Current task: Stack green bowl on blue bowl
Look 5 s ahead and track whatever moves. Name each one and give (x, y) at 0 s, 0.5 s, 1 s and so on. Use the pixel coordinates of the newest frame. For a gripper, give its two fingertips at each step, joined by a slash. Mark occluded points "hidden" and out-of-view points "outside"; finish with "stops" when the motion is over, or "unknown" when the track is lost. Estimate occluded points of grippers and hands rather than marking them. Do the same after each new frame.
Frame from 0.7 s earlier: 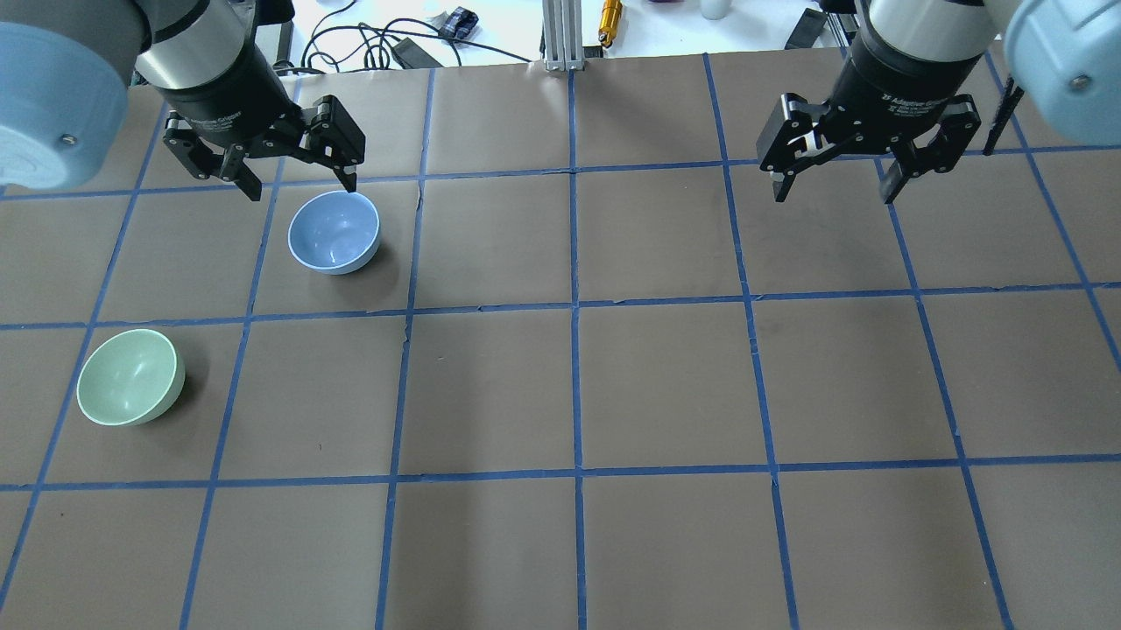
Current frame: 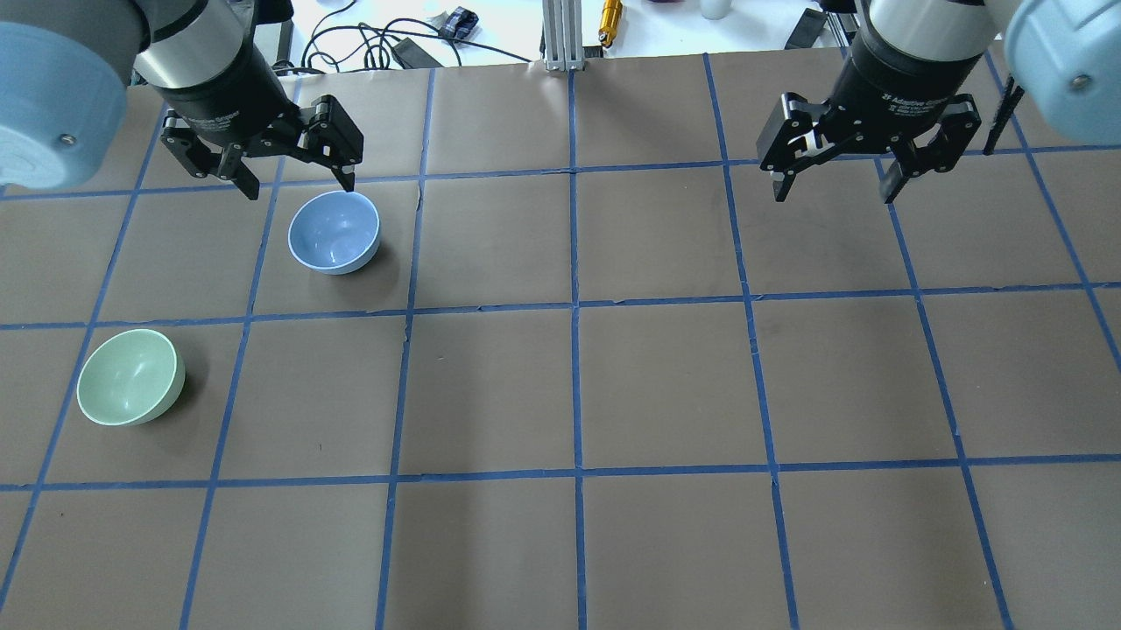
green bowl: (131, 378) (131, 378) (131, 378) (131, 378) (131, 378) (131, 378) (131, 378) (131, 378) (132, 379) (133, 381) (134, 336)
robot's left gripper: (262, 193)/(349, 185) (260, 192)/(347, 185) (231, 190)/(318, 183) (98, 230)/(179, 227) (36, 292)/(106, 288) (35, 356)/(91, 355) (57, 386)/(112, 390) (69, 395)/(122, 399) (89, 393)/(108, 394) (98, 384)/(103, 384) (94, 352)/(97, 352)

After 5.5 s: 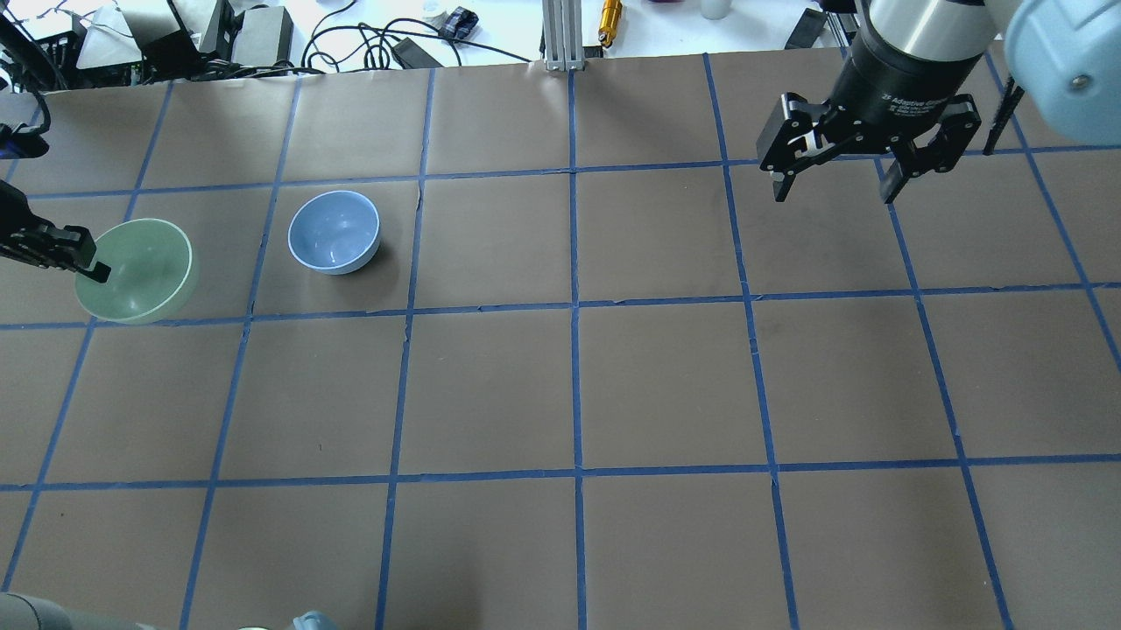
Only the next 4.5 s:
green bowl: (135, 271) (229, 227) (291, 191) (313, 200) (323, 218) (325, 221) stops
robot's left gripper: (102, 277)/(105, 277) (204, 232)/(207, 232) (252, 199)/(255, 199) (276, 210)/(279, 210) (286, 226)/(289, 226) (281, 226)/(291, 224) (256, 208)/(308, 203) (273, 191)/(343, 184) (278, 190)/(362, 184) (262, 202)/(351, 196)

